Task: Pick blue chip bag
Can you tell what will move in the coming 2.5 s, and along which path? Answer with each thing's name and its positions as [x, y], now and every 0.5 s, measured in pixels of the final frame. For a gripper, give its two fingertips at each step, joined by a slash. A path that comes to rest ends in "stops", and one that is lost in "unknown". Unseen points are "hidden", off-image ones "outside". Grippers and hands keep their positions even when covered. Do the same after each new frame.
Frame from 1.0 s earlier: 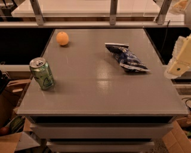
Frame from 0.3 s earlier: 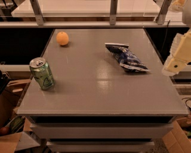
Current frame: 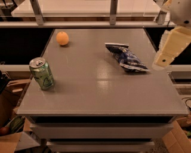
robot gripper: [156, 68]/[162, 8] [140, 67]/[148, 20] [125, 69]/[134, 32] [117, 72]/[126, 41] [116, 70]/[122, 49] [117, 65]/[121, 55]

